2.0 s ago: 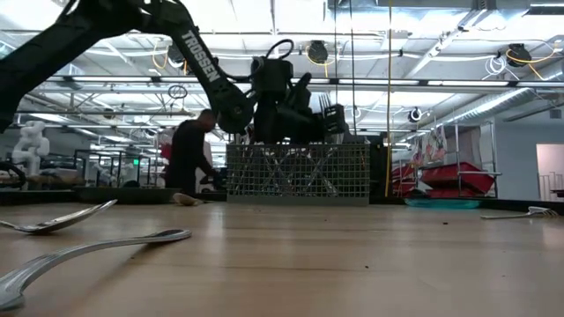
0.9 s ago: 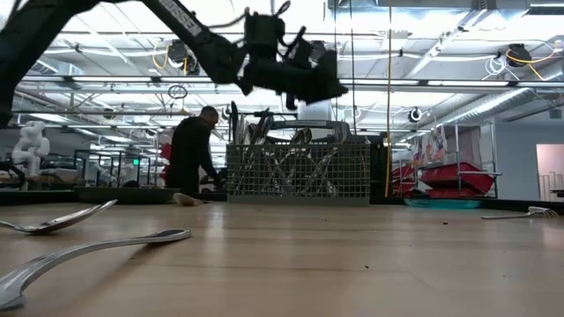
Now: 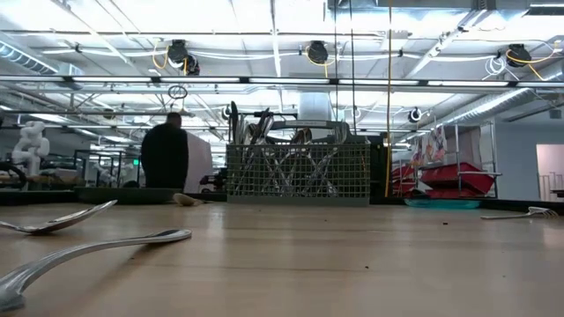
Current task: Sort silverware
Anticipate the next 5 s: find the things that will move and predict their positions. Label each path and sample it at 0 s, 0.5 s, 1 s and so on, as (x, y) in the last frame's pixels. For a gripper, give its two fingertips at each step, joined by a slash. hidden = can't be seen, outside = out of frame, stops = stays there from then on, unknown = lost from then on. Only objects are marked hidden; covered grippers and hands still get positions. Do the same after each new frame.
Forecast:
large metal spoon: (62, 260) (62, 260) (62, 260) (62, 260) (83, 258) (109, 255) (136, 252) (179, 246) (226, 239) (254, 234) (254, 234)
robot's right gripper: outside outside (222, 75)/(198, 71) (186, 218)/(138, 180) (97, 174)/(63, 132) (40, 148)/(36, 126) (190, 249)/(190, 248) (307, 248)/(307, 248) (301, 56)/(298, 57) (296, 143)/(244, 143) (311, 222)/(252, 212)

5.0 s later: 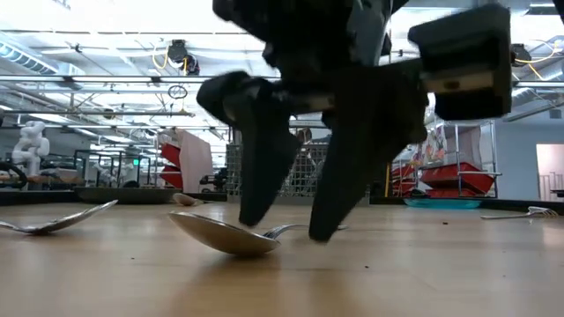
large metal spoon: (254, 234) (226, 169) (199, 104) (234, 95) (268, 86) (295, 83) (287, 102) (277, 130) (269, 157) stops
robot's left gripper: outside outside outside outside outside outside outside outside (199, 8)/(202, 4) (215, 128)/(221, 130) (193, 182)/(201, 181)
robot's right gripper: (311, 222)/(252, 212) (287, 263)/(276, 259) (204, 122)/(204, 122) outside (259, 35)/(259, 35) (293, 77)/(293, 77) (279, 94)/(279, 94) (269, 97)/(277, 102) (299, 14)/(309, 23) outside outside

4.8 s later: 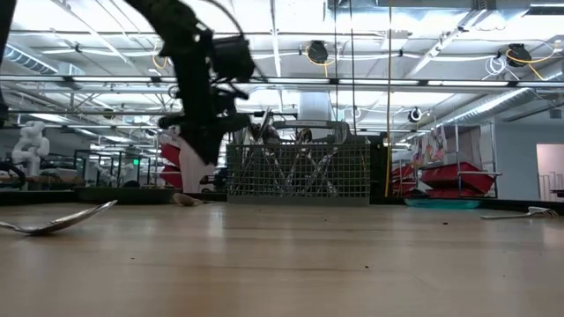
metal spoon: (189, 200) (189, 200) (188, 200) (187, 200) (177, 182) (195, 138) (240, 74) hidden hidden hidden hidden
robot's left gripper: (210, 163)/(217, 164) (206, 181)/(213, 179) (194, 189)/(202, 188) (192, 211)/(195, 211) (190, 189)/(191, 189) (206, 150)/(207, 150) (258, 66)/(258, 65) (262, 18)/(262, 17) (258, 20)/(257, 19) (270, 8)/(270, 8) outside
robot's right gripper: outside outside outside outside outside (363, 8)/(369, 15) (325, 16)/(327, 22) (306, 7)/(318, 12) (291, 2)/(305, 0) outside outside

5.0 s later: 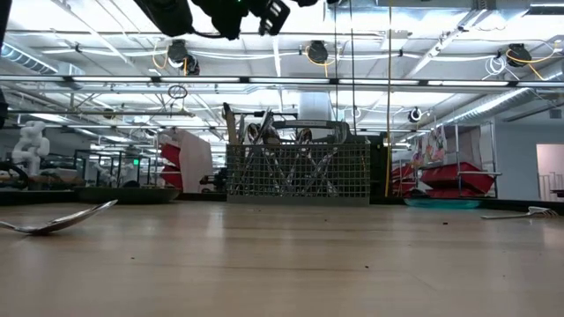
metal spoon: hidden hidden hidden hidden hidden (325, 4) (327, 4) (330, 4) (337, 5) (360, 23) (345, 71)
robot's left gripper: outside outside outside (305, 30)/(305, 29) outside outside outside outside outside (300, 52)/(302, 41) (258, 31)/(258, 17)
robot's right gripper: outside (292, 3)/outside (326, 0)/(336, 3) outside outside/(352, 5) (329, 2)/(341, 15) (322, 11)/(334, 22) (327, 19)/(327, 19) (332, 16)/(332, 16) (364, 30)/(364, 30) (364, 61)/(364, 61)

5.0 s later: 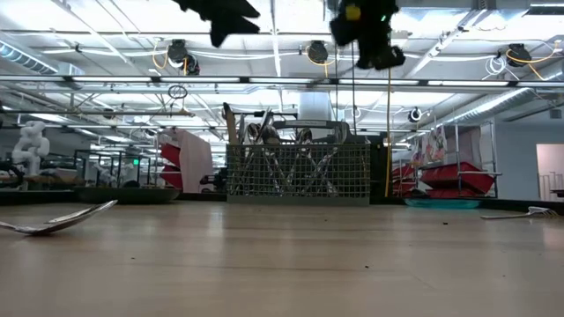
metal spoon: (345, 71) (335, 108) (323, 117) (311, 125) (300, 136) (295, 155) (293, 162) stops
robot's left gripper: (258, 31)/(258, 17) (235, 28)/(236, 15) (228, 37)/(229, 25) (227, 40)/(229, 28) (227, 39)/(229, 28) (226, 41)/(227, 30) (145, 41)/(136, 22) (124, 96)/(106, 70) (129, 137)/(108, 112) (111, 176)/(85, 148) (114, 213)/(84, 189)
robot's right gripper: (364, 61)/(364, 61) (350, 91)/(350, 91) (316, 90)/(316, 90) (313, 113)/(313, 113) (307, 114)/(306, 114) (308, 103)/(300, 95) outside outside outside outside outside

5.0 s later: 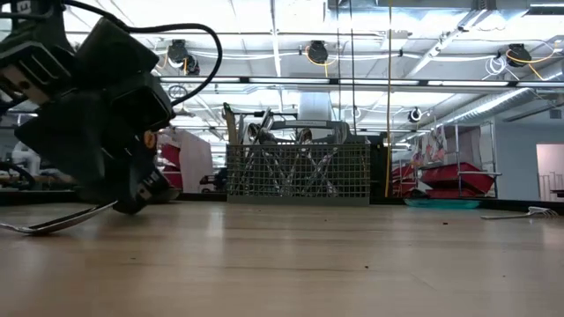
metal spoon: (46, 222) (44, 223) (42, 224) (41, 225) (40, 225) (34, 226) (29, 227) stops
robot's left gripper: (114, 213)/(84, 189) (90, 227)/(62, 209) (93, 233)/(64, 218) (95, 241)/(65, 227) (65, 242)/(49, 236) (126, 179)/(125, 179) (196, 67)/(194, 63) outside outside outside outside
robot's right gripper: outside outside outside outside outside outside outside outside/(228, 44) outside/(183, 23) (284, 19)/(285, 22) (292, 11)/(292, 14)

